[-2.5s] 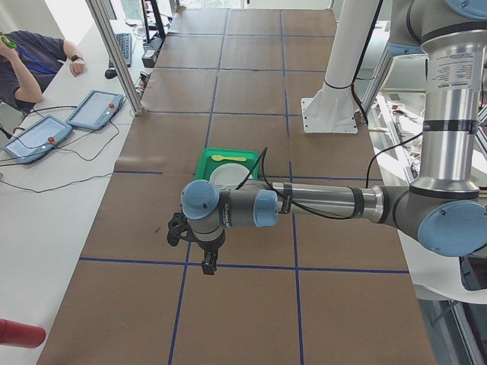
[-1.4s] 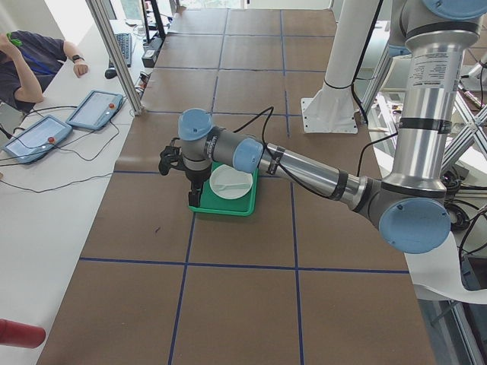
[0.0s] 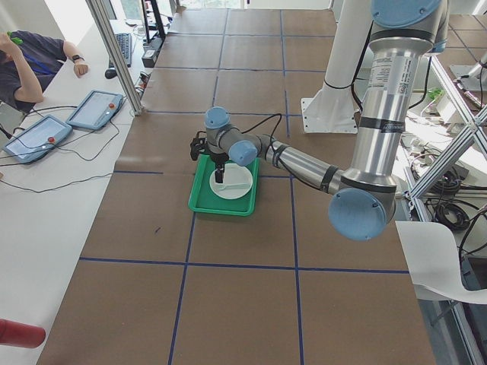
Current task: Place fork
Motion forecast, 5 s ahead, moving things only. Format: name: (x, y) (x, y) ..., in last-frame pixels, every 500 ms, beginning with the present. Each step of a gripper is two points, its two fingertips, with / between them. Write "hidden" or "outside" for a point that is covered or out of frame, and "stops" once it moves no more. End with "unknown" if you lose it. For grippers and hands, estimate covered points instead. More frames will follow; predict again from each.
pale green plastic fork: (231, 186) (231, 186) (231, 186) (231, 186) (231, 186) (231, 183) (231, 181) (228, 189) (225, 196) (223, 202) (223, 204)
black robot gripper: (219, 183)/(220, 179) (223, 188)/(223, 184) (226, 192)/(226, 188) (227, 193)/(228, 188) (228, 192)/(229, 187) (229, 187)/(229, 184) (228, 184)/(229, 182) (224, 192)/(225, 189) (221, 199)/(221, 196) (216, 204)/(216, 201) (207, 204)/(209, 200)

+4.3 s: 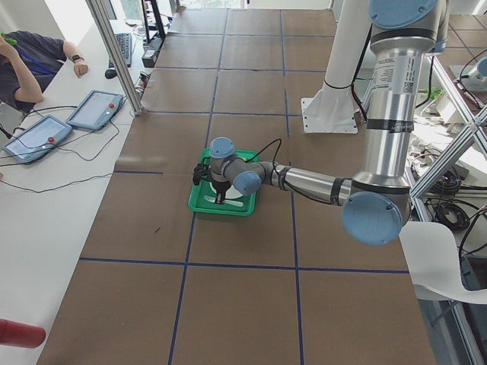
black robot gripper: (218, 204)/(219, 201) (210, 204)/(211, 200) (201, 204)/(203, 200) (192, 221)/(194, 217) (195, 249)/(197, 245) (198, 271)/(200, 267) (201, 274)/(203, 270) stops

